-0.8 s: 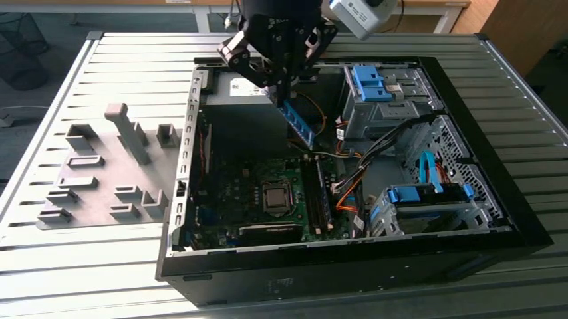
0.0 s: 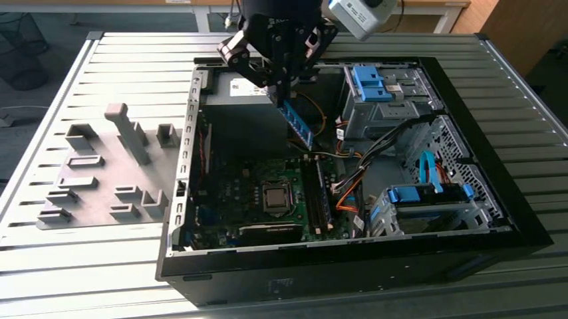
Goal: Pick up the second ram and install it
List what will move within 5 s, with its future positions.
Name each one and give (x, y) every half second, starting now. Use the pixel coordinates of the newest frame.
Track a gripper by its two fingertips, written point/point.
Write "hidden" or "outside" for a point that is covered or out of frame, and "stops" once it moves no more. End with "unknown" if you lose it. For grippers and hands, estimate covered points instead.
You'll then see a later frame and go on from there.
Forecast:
gripper: (279, 112)/(277, 113) (280, 112)/(277, 113) (280, 113)/(277, 113) (280, 113)/(277, 114) (280, 114)/(277, 115) (280, 115)/(277, 115) (280, 116)/(277, 116) (281, 116)/(278, 116) (288, 116)/(285, 116) stops

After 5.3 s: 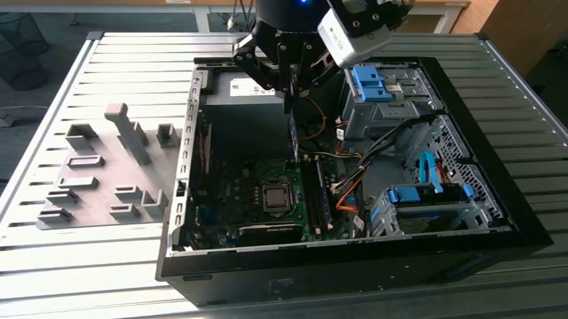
blue RAM stick: (294, 118) (298, 124) (303, 132) (310, 140) (311, 143) (311, 147) (312, 150) (312, 151) (312, 151) (313, 155) (314, 159)
gripper: (290, 119)/(287, 120) (292, 125)/(289, 125) (301, 129)/(299, 129) (307, 133)/(304, 133) (309, 137)/(306, 137) (310, 141)/(307, 141) (310, 144)/(308, 144) (310, 144)/(308, 144) (310, 144)/(308, 144) (310, 147)/(308, 147) (311, 152)/(309, 152)

